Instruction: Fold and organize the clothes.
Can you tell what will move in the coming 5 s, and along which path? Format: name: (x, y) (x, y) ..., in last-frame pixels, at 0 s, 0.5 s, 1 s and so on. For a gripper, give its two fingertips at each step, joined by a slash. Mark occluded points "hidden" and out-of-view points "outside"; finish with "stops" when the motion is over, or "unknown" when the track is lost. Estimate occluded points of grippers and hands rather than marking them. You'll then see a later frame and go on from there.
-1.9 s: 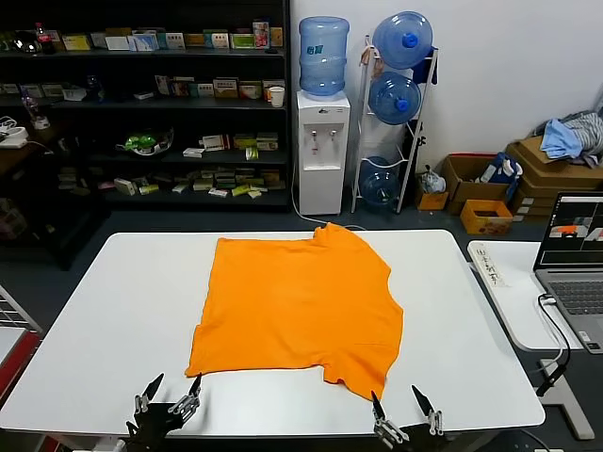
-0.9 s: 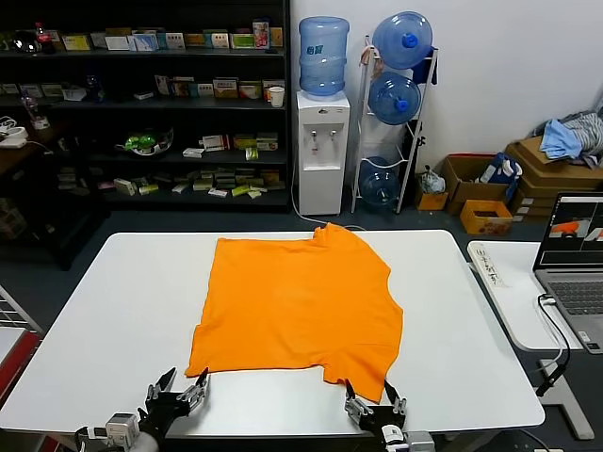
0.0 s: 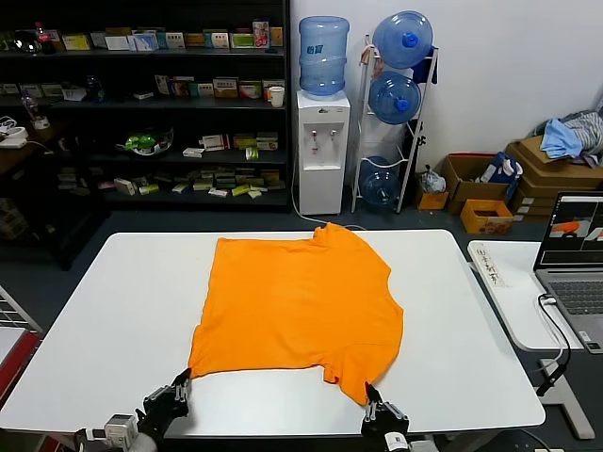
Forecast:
orange T-shirt: (302, 308) (302, 322) (301, 326) (298, 314) (296, 303) (298, 302) (298, 302) (298, 302) (298, 302) (298, 302) (298, 316)
robot's left gripper: (195, 365)/(197, 365) (185, 366)/(187, 366) (184, 372)/(186, 372) (192, 321)/(194, 321) (198, 297)/(200, 296) (188, 294)/(207, 293) (183, 334)/(216, 334) (179, 338)/(212, 338) (186, 338)/(213, 338) (197, 339)/(205, 339) (196, 338)/(197, 338)
robot's right gripper: (371, 386)/(368, 386) (388, 404)/(385, 404) (387, 394)/(384, 394) (381, 331)/(378, 331) (373, 292)/(369, 292) (387, 288)/(365, 288) (412, 329)/(378, 330) (414, 341)/(381, 340) (406, 340)/(381, 339) (399, 342)/(394, 341) (404, 345)/(402, 345)

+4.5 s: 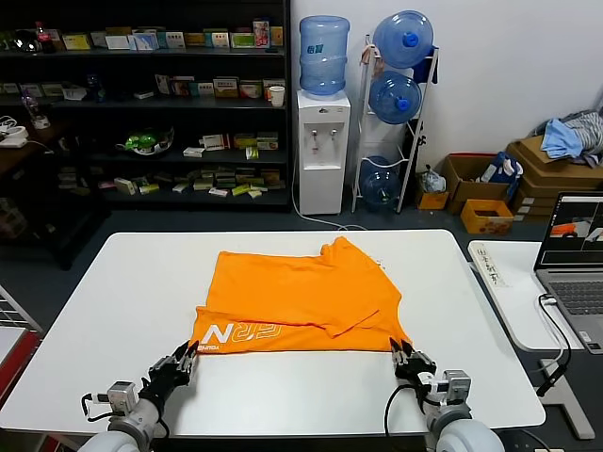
orange T-shirt: (298, 302) (298, 316) (298, 331) (299, 343) (299, 348) stops
robot's left gripper: (197, 339)/(205, 339) (196, 338)/(197, 338) (188, 357)/(191, 357) (180, 390)/(183, 390) (174, 359)/(192, 359) (177, 290)/(209, 289) (189, 277)/(218, 275) (198, 276)/(226, 275) (206, 281)/(234, 282) (216, 281)/(227, 281) (219, 278)/(220, 278)
robot's right gripper: (399, 342)/(394, 341) (404, 345)/(402, 345) (414, 380)/(411, 380) (424, 399)/(420, 398) (431, 351)/(407, 351) (409, 273)/(376, 270) (370, 260)/(341, 259) (360, 266)/(331, 266) (358, 272)/(334, 272) (350, 273)/(343, 273) (350, 271)/(348, 271)

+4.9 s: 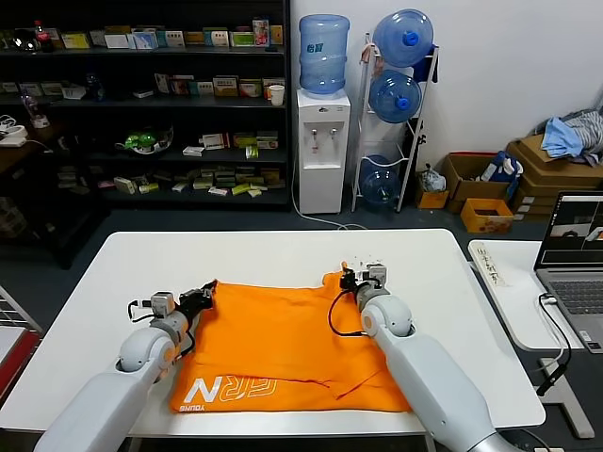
orange T-shirt: (299, 348) (297, 349) (296, 353) (296, 361) (298, 368) (299, 369) (299, 369) (299, 369) (294, 368) (263, 364) (233, 360)
robot's left gripper: (220, 279)/(221, 279) (212, 280)/(213, 280) (207, 291)/(209, 291) (202, 314)/(205, 314) (197, 337)/(208, 338) (180, 352)/(212, 354) (181, 358)/(216, 359) (183, 358)/(215, 359) (195, 358)/(207, 358) (200, 358)/(202, 358) (163, 339)/(166, 339)
robot's right gripper: (349, 271)/(347, 271) (356, 277)/(353, 277) (372, 300)/(369, 300) (382, 324)/(379, 325) (395, 337)/(378, 339) (419, 337)/(382, 339) (428, 337)/(390, 337) (431, 337)/(392, 337) (441, 319)/(404, 319) (466, 310)/(429, 310) (478, 307)/(440, 306)

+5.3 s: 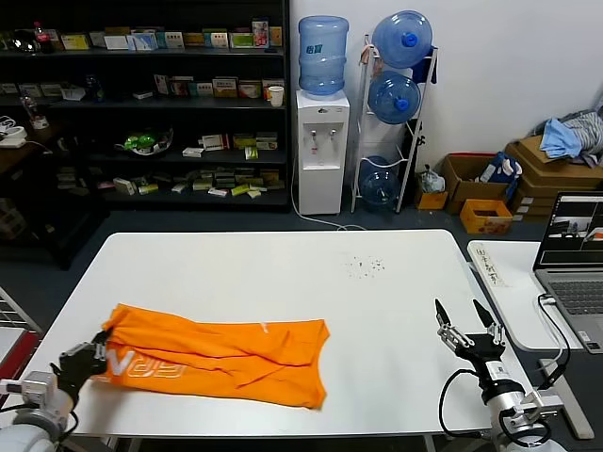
orange T-shirt: (215, 358) (162, 351) (198, 355) (205, 356) (211, 357) stops
robot's left gripper: (115, 324)/(118, 324) (59, 311)/(62, 311) (160, 324)/(162, 324) (217, 328)/(220, 328) (234, 330)/(240, 329) (215, 333)/(240, 331) (148, 334)/(181, 333) (137, 339)/(170, 339) (143, 340)/(175, 341) (154, 345)/(177, 346) (166, 346)/(176, 347)
robot's right gripper: (477, 304)/(439, 303) (476, 303)/(438, 302) (470, 305)/(433, 303) (463, 307)/(426, 304) (460, 307)/(423, 304) stops

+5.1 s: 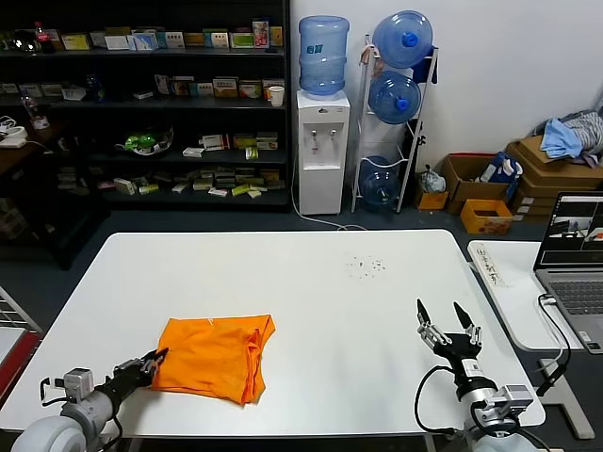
orange T-shirt: (212, 358) (213, 356) (181, 344) (134, 330) (133, 325) (132, 320) (166, 325) (221, 337) (240, 342) (250, 347) (250, 347)
robot's left gripper: (169, 345)/(176, 345) (174, 337)/(177, 337) (149, 311)/(152, 312) (71, 299)/(75, 300) (43, 288)/(47, 289) (85, 293)/(89, 293) (236, 311)/(238, 311) (279, 313)/(281, 312) (284, 314)/(291, 313) (231, 309)/(260, 311) (165, 333)/(204, 334)
robot's right gripper: (456, 307)/(421, 303) (456, 308)/(421, 304) (455, 305)/(419, 301) (451, 304)/(415, 300) (453, 304)/(417, 301) (450, 304)/(415, 300) (450, 306)/(414, 302) (450, 309)/(414, 303) (447, 305)/(412, 301) (443, 302)/(405, 305) (453, 317)/(412, 321)

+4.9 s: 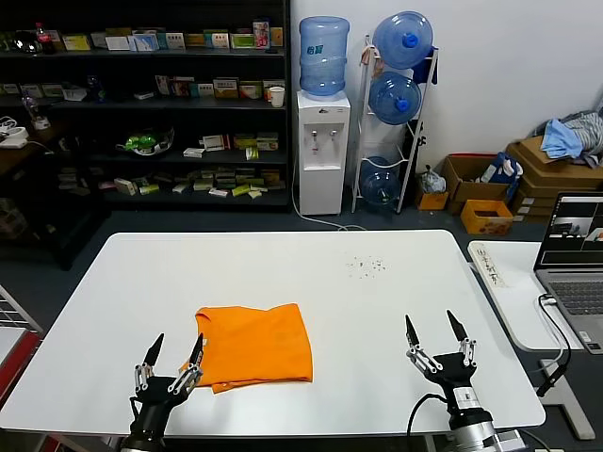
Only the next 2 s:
robot's left gripper: (171, 330)/(210, 331) (143, 342)/(186, 344) (139, 347)/(182, 349) (130, 349)/(174, 351) (134, 351)/(178, 353)
robot's right gripper: (450, 315)/(409, 319) (456, 323)/(413, 327) (456, 323)/(413, 328) (450, 324)/(407, 329) (447, 325)/(405, 330)

